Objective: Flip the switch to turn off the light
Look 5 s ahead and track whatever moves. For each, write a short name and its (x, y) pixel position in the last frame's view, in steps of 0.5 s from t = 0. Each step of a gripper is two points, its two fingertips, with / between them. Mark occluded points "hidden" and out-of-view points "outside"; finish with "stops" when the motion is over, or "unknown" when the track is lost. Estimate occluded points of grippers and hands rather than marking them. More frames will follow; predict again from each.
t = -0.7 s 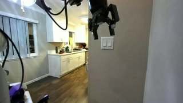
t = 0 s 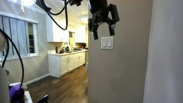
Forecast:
black robot gripper: (96, 39)/(113, 35) (102, 44)/(112, 42) (108, 49)/(111, 48) (109, 49)/(110, 49) (108, 49)/(109, 49) (107, 49)/(109, 49) (108, 48)/(110, 48) (109, 47)/(110, 47) (109, 47)/(110, 47) (112, 48)/(113, 48) (115, 49)/(116, 49)

